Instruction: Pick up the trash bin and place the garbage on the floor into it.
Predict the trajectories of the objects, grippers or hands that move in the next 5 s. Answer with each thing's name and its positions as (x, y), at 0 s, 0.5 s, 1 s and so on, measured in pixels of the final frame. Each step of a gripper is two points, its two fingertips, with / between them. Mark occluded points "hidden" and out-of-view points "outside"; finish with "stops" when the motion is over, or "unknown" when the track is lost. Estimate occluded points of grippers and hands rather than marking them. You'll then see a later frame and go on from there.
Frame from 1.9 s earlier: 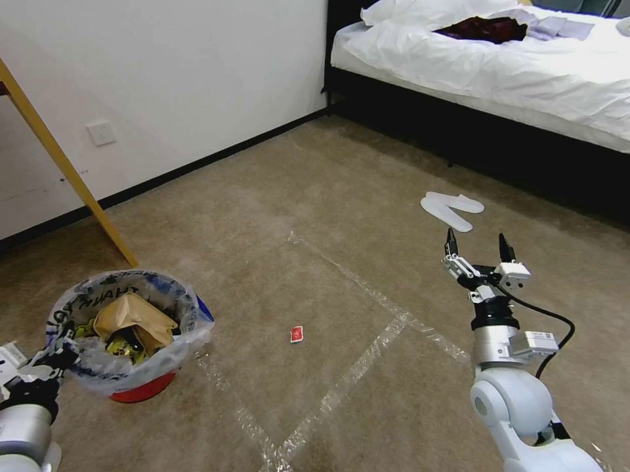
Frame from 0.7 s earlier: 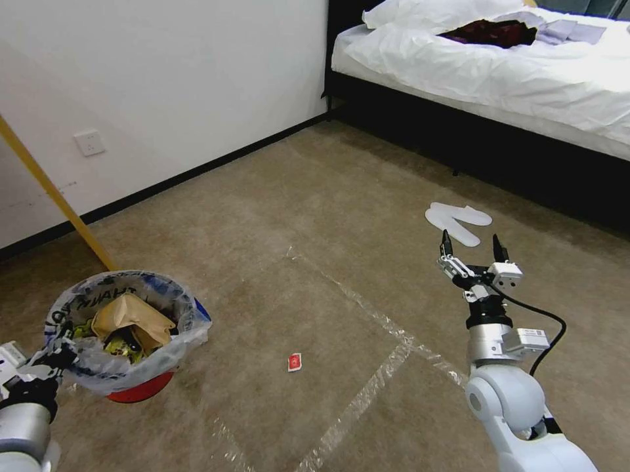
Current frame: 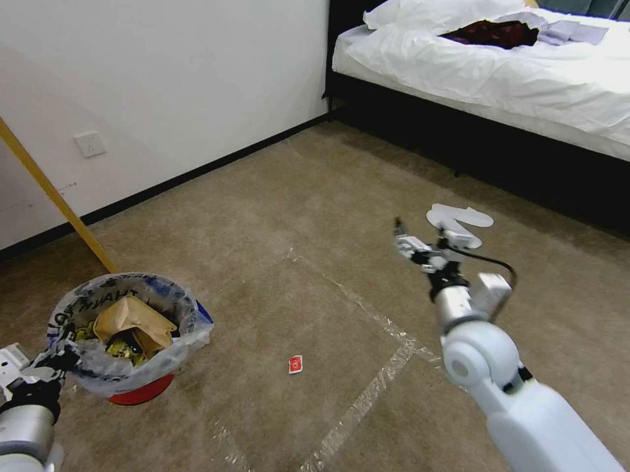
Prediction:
robot's right gripper: (444, 224)/(401, 218) (344, 286)/(308, 279) (312, 338)/(275, 340) (314, 344)/(279, 346) (318, 338)/(284, 339) (322, 348)/(290, 348) (320, 358)/(288, 358) (313, 363)/(281, 366) (312, 359)/(280, 362) stops

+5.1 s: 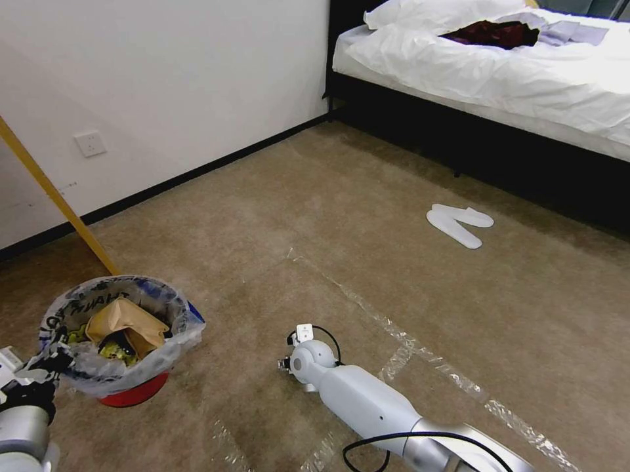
red trash bin with plastic liner: (122, 338) (123, 337) (124, 336) (124, 335) (125, 334) (125, 334) (127, 335) (131, 341) (136, 346) (137, 343) (138, 340)
small red packet: hidden hidden hidden hidden hidden hidden hidden hidden (319, 276) (259, 304) (198, 332)
robot's left gripper: (62, 332)/(64, 331) (62, 331)/(64, 330) (62, 330)/(65, 329) (64, 329)/(66, 327) (65, 329)/(67, 328) (66, 329)/(68, 327) (66, 328)/(68, 326) (67, 328)/(69, 327) (78, 336)/(80, 335) (83, 333)/(85, 332) (84, 330)/(86, 329)
robot's right gripper: (310, 359)/(284, 362) (309, 360)/(287, 363) (306, 361)/(292, 363) (307, 361)/(293, 363) (305, 361)/(301, 362) (309, 361)/(306, 361) (309, 361)/(309, 361) (310, 356)/(310, 356) (325, 285)/(325, 285) (221, 251)/(220, 251) (169, 319)/(169, 319)

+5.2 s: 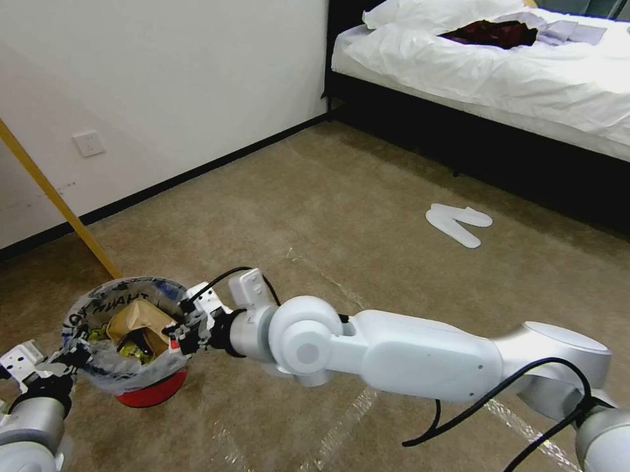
red trash bin with plastic liner: (139, 339) (141, 338) (144, 338) (146, 337) (146, 337) (142, 337) (134, 338) (128, 335) (130, 331) stops
small red packet: (174, 343) hidden hidden hidden (165, 317) (183, 329) (174, 328) (170, 325) (173, 322) stops
robot's left gripper: (84, 330)/(86, 328) (85, 329)/(87, 327) (88, 327)/(90, 326) (92, 326)/(94, 325) (92, 327)/(94, 326) (87, 329)/(89, 327) (75, 330)/(77, 328) (71, 327)/(73, 326) (69, 323)/(72, 321) stops
robot's right gripper: (167, 331)/(167, 331) (152, 330)/(152, 330) (158, 309)/(158, 309) (155, 306)/(154, 307) (166, 298)/(143, 315) (177, 253)/(130, 274) (287, 93)/(238, 83) (548, 128)/(489, 127) (531, 224)/(475, 217) (514, 235)/(459, 231) (509, 234)/(454, 232)

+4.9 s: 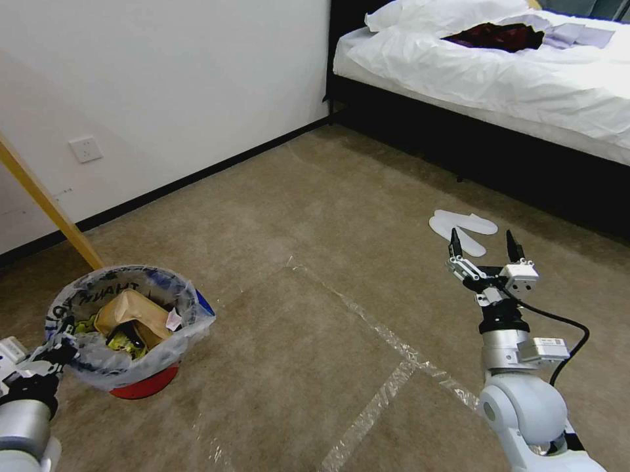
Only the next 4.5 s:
robot's left gripper: (69, 322)/(72, 320) (70, 321)/(72, 319) (69, 321)/(71, 319) (69, 322)/(72, 321) (69, 323)/(71, 321) (70, 323)/(73, 321) (74, 322)/(76, 321) (74, 322)/(76, 321) (76, 323)/(79, 322) (83, 323)/(85, 321)
robot's right gripper: (510, 234)/(455, 231) (504, 235)/(450, 232) (498, 235)/(445, 233) (496, 236)/(444, 234) (493, 237)/(441, 235) (493, 240)/(442, 235) (490, 243)/(440, 239) (492, 247)/(442, 243) stops

